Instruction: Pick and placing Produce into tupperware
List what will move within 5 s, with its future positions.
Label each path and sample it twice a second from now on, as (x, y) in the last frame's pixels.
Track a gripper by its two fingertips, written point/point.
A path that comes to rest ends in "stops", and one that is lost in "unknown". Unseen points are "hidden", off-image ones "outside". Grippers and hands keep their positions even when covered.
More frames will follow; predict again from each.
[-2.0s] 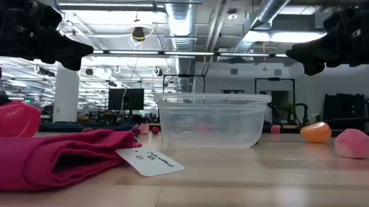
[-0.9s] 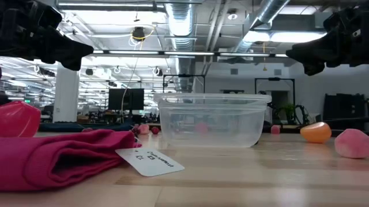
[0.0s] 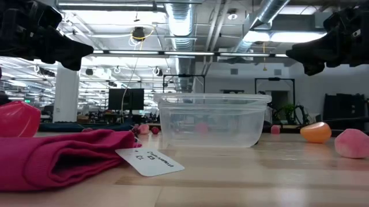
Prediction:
robot's left gripper: (93, 51)/(93, 51) (93, 51)/(93, 51) (93, 51)/(93, 51) (92, 46)/(92, 46) (96, 29)/(96, 29) (100, 35)/(100, 35) (101, 41)/(101, 41) (102, 43)/(102, 43) (102, 43)/(102, 43) (102, 46)/(102, 46) (102, 47)/(102, 47)
robot's right gripper: (293, 49)/(286, 54) (293, 49)/(286, 54) (293, 49)/(286, 54) (290, 51)/(285, 50) (295, 29)/(288, 40) (304, 49)/(298, 60) (307, 49)/(303, 59) (317, 91)/(318, 94) (316, 117)/(316, 116) (308, 130)/(311, 127) (319, 137)/(322, 131)

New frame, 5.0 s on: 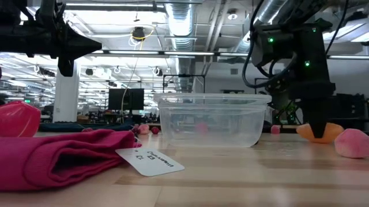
orange toy fruit wedge: (320, 133) (320, 133) (320, 133) (320, 133) (321, 133) (311, 128) (299, 122) (287, 116) (263, 94) (238, 75) (225, 97)
robot's right gripper: (319, 137)/(322, 131) (318, 137)/(319, 133) (318, 137)/(320, 133) (319, 138)/(320, 134) (326, 145)/(327, 139) (324, 144)/(325, 140) (304, 138)/(305, 136) (291, 125)/(292, 125) (264, 99)/(267, 103) (237, 76)/(239, 86) (229, 101)/(231, 108)

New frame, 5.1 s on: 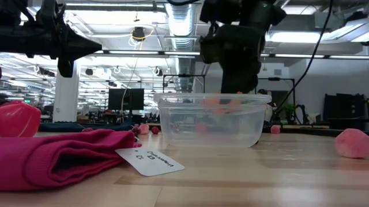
orange toy fruit wedge: (223, 103) (209, 105) (207, 106) (207, 126) (211, 126) (209, 127) stops
robot's right gripper: (224, 105)/(226, 112) (211, 112)/(215, 119) (210, 105)/(212, 112) (215, 106)/(218, 115) (224, 64)/(224, 79) (234, 39)/(245, 43) (262, 54)/(275, 51) (284, 85)/(301, 79) (289, 91)/(305, 90) (291, 75)/(307, 78) (279, 77)/(294, 80)

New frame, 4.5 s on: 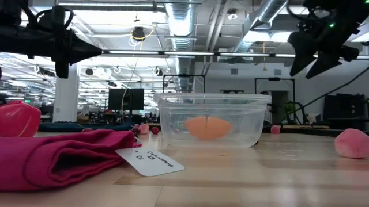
robot's right gripper: (291, 75)/(307, 78) (279, 77)/(294, 80) (276, 93)/(290, 93) (277, 95)/(292, 96) (273, 91)/(289, 97) (258, 95)/(274, 102) (262, 107)/(278, 111) (266, 116)/(282, 119) (268, 118)/(285, 121) (266, 119)/(283, 122) (271, 123)/(287, 123)

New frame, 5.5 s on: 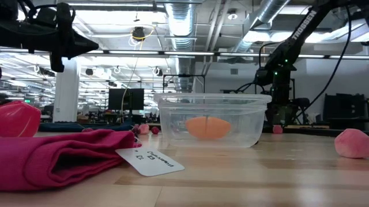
robot's right gripper: (270, 127)/(286, 127) (267, 126)/(283, 127) (267, 125)/(282, 126) (271, 124)/(287, 124) (269, 123)/(285, 124) (266, 123)/(282, 125) (270, 125)/(285, 126) (268, 128)/(283, 130) (269, 136)/(280, 135) (272, 134)/(280, 133) (269, 128)/(276, 127)

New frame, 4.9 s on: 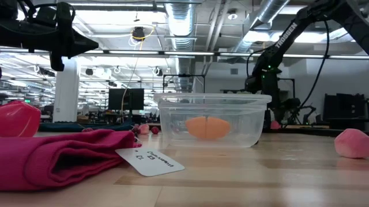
small pink toy fruit: (275, 125) (272, 117) (259, 99) (233, 78) (205, 50) (198, 53) (204, 78) (209, 98) hidden hidden hidden
robot's left gripper: (98, 45)/(98, 45) (98, 45)/(98, 45) (98, 45)/(98, 45) (98, 45)/(98, 45) (99, 44)/(99, 44) (99, 48)/(99, 48) (99, 58)/(99, 58) stops
robot's right gripper: (270, 129)/(277, 129) (268, 120)/(274, 120) (255, 101)/(261, 101) (229, 79)/(235, 80) (195, 56)/(200, 60) (187, 37)/(192, 42) (193, 84)/(199, 86) (201, 105)/(207, 105) (201, 106)/(211, 105) (190, 88)/(200, 89) (188, 93)/(201, 95)

